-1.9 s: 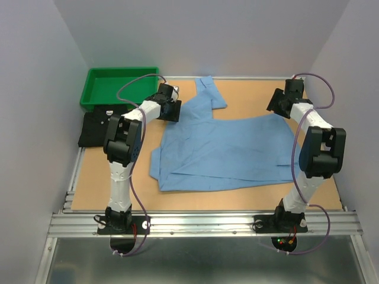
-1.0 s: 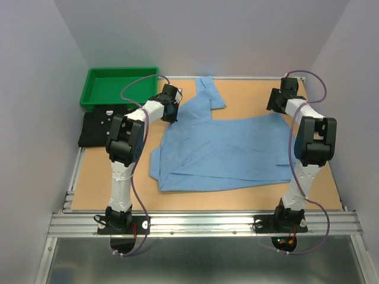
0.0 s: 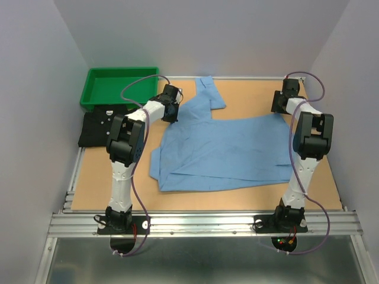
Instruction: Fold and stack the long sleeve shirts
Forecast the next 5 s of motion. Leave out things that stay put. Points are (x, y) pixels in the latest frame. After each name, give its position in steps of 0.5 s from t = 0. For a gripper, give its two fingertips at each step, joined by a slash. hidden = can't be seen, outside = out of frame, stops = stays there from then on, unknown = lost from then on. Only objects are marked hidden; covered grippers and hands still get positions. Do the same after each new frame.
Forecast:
light blue long sleeve shirt: (220, 147) (220, 147) (220, 147) (219, 147) (218, 145) (216, 148) (213, 153) stops
robot's left gripper: (173, 122)/(173, 122) (172, 122)/(172, 122) (172, 122)/(172, 122) (169, 122)/(169, 122) (165, 115)/(165, 115) (162, 127)/(162, 127) (161, 148)/(161, 148) (152, 143)/(168, 141) (151, 143)/(169, 139) (152, 142)/(170, 139) (156, 132)/(174, 131)
robot's right gripper: (276, 111)/(285, 112) (275, 112)/(281, 113) (276, 112)/(276, 112) (276, 112)/(276, 112) (279, 106)/(279, 106) (281, 117)/(281, 117) (278, 133)/(278, 133) (267, 121)/(273, 125) (238, 136)/(244, 138) (241, 146)/(248, 148) (227, 119)/(241, 122)

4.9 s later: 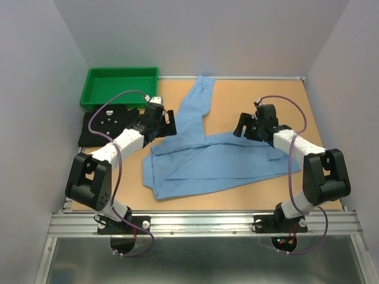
light blue long sleeve shirt: (212, 154) (212, 154) (212, 154) (212, 154) (214, 158) (216, 161) stops
robot's left gripper: (157, 132)/(174, 130) (153, 135)/(171, 134) (147, 143)/(165, 142) (146, 143)/(165, 142) (145, 141)/(163, 140) (140, 135)/(158, 133) (142, 134)/(160, 131) (141, 133)/(160, 131) (139, 135)/(157, 131) stops
robot's right gripper: (233, 133)/(246, 135) (210, 109)/(223, 112) (199, 111)/(210, 115) (203, 110)/(205, 111) (200, 110)/(200, 110) (189, 145)/(189, 145) (200, 174)/(203, 171) (201, 140)/(218, 137) (197, 133)/(208, 132) (197, 134)/(204, 134) (200, 135)/(200, 135)

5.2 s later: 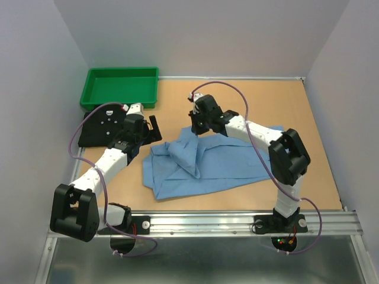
robot's left gripper: (142, 137)/(159, 133) (142, 137)/(160, 133) (148, 136)/(165, 133) (160, 143)/(177, 141) (163, 153)/(180, 151) (160, 157)/(177, 154) stops
robot's right gripper: (192, 130)/(192, 130) (191, 168)/(191, 168) (203, 194)/(203, 194) (215, 203)/(215, 203) (211, 166)/(211, 166) (242, 127)/(242, 127) (257, 131)/(257, 131) (260, 134)/(260, 134) (264, 138)/(264, 138) (268, 122)/(268, 122) (265, 116)/(265, 116)

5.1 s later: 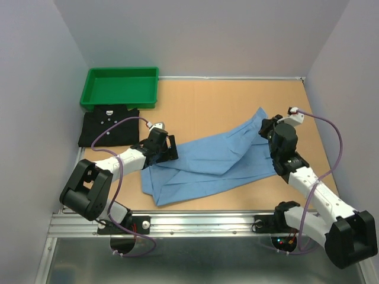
light blue long sleeve shirt: (217, 161) (216, 164) (216, 164) (216, 164) (217, 163) (216, 163) (216, 163) (218, 165) (219, 169) (215, 172) (213, 173)
robot's left gripper: (160, 158)/(177, 155) (158, 158)/(175, 155) (176, 148)/(187, 148) (179, 164)/(179, 164) (180, 162)/(180, 162) (173, 162)/(176, 161) (161, 161)/(174, 156) (166, 156)/(178, 152) (181, 120)/(193, 119) (182, 113)/(196, 113) (183, 147)/(198, 145)
robot's right gripper: (266, 119)/(266, 119) (263, 133)/(278, 141) (214, 133)/(226, 134) (191, 161)/(195, 161) (205, 184)/(206, 184) (217, 176)/(218, 176) (225, 149)/(235, 148) (226, 162)/(237, 160) (204, 182)/(214, 180) (207, 172)/(218, 168) (218, 165)/(225, 163)

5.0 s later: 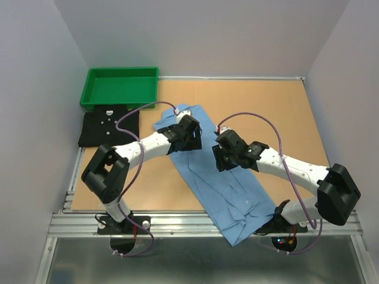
light blue long sleeve shirt: (213, 173) (215, 167) (209, 147) (211, 145) (211, 145) (211, 145) (211, 145) (210, 144) stops
robot's left gripper: (183, 147)/(198, 145) (190, 144)/(204, 144) (191, 118)/(204, 119) (178, 107)/(196, 106) (171, 170)/(187, 168) (187, 144)/(198, 141) (190, 130)/(193, 129) (189, 131)/(189, 131) (172, 130)/(187, 126) (179, 188)/(196, 186) (189, 200)/(202, 199)
robot's right gripper: (218, 165)/(225, 163) (219, 177)/(227, 175) (208, 156)/(215, 156) (220, 141)/(235, 143) (226, 157)/(237, 158) (229, 164)/(234, 165) (228, 162)/(234, 163) (230, 165)/(236, 165) (228, 163)/(245, 166) (231, 175)/(246, 178) (233, 184)/(245, 187)

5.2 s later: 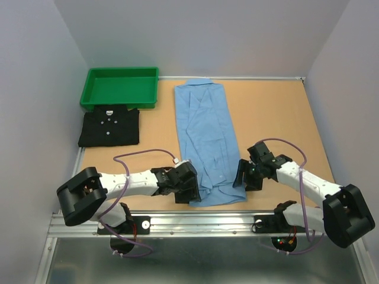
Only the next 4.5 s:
light blue long sleeve shirt: (209, 143) (209, 143) (205, 132) (201, 116) (200, 111) (199, 111) (199, 111) (199, 111) (199, 111) (197, 122)
robot's left gripper: (190, 202)/(201, 201) (195, 204)/(195, 204) (183, 175)/(183, 175) (173, 130)/(173, 130) (177, 104)/(177, 104) (175, 112)/(175, 112) (161, 95)/(176, 91) (175, 122)/(189, 121) (178, 134)/(190, 133) (179, 156)/(190, 155)
robot's right gripper: (232, 186)/(244, 190) (238, 191)/(238, 191) (234, 172)/(234, 172) (224, 134)/(224, 134) (224, 117)/(224, 117) (222, 116)/(224, 117) (225, 98)/(234, 100) (214, 111)/(221, 112) (198, 121)/(203, 123) (204, 139)/(209, 140)

